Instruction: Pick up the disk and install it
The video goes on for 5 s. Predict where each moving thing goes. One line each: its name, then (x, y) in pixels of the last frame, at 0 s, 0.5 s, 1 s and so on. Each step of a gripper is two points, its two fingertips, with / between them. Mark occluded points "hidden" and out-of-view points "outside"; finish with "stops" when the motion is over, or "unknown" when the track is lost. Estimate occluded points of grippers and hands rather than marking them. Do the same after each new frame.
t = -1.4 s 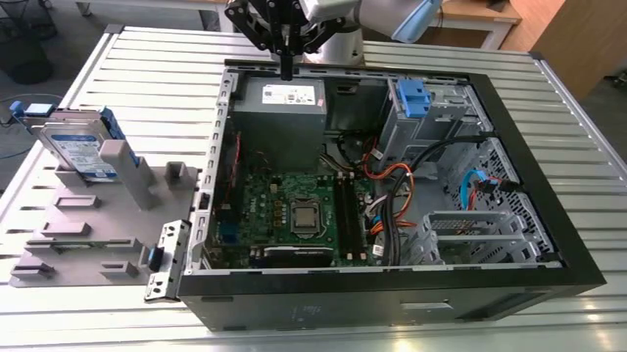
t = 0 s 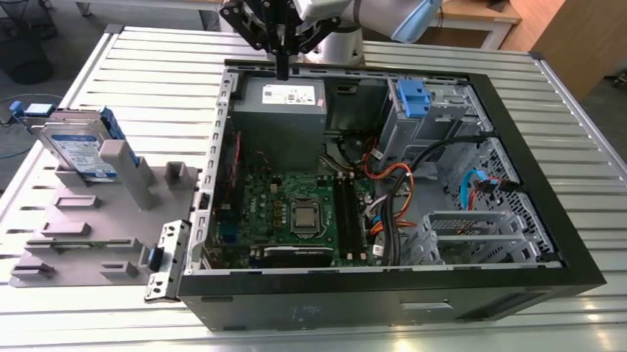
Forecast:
gripper: (283, 76)/(282, 76) (282, 76)/(281, 76) (279, 76)/(278, 76) (274, 76)/(274, 76) (268, 76)/(268, 76) (261, 76)/(260, 76) (251, 76)/(250, 76) (241, 76)/(240, 76) (231, 75)/(231, 75) (222, 75)/(222, 75) (212, 75)/(212, 75)

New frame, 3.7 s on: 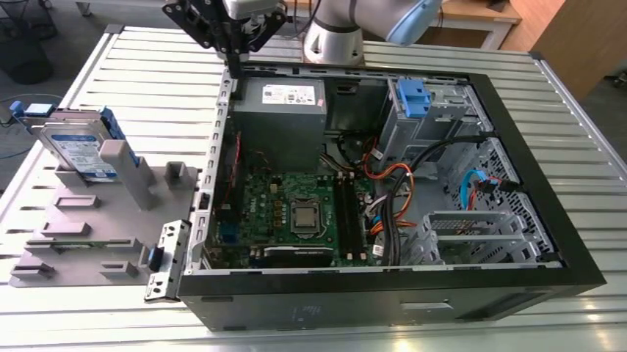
gripper: (237, 76)/(236, 75) (228, 75)/(227, 75) (218, 75)/(218, 75) (208, 75)/(207, 75) (196, 75)/(196, 75) (183, 75)/(183, 74) (169, 74)/(169, 74) (156, 74)/(155, 74) (143, 74)/(143, 74) (133, 74)/(132, 74) (124, 74)/(123, 74)

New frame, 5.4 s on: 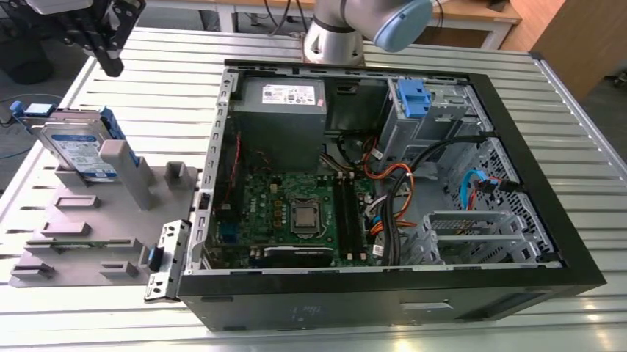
gripper: (117, 74)/(116, 74) (108, 74)/(107, 74) (101, 75)/(101, 75) (100, 75)/(100, 75) (100, 75)/(99, 75) (98, 76)/(97, 76) (94, 77)/(93, 77) (88, 78)/(87, 78) (83, 80)/(82, 80) (78, 83)/(77, 83) (74, 86)/(74, 86)

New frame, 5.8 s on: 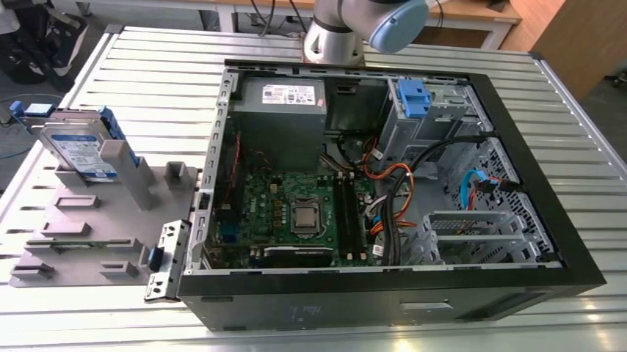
gripper: (69, 90)/(68, 90) (67, 94)/(66, 94) (65, 97)/(64, 97) (63, 100)/(63, 100) (61, 104)/(61, 104) (61, 107)/(60, 107) stops

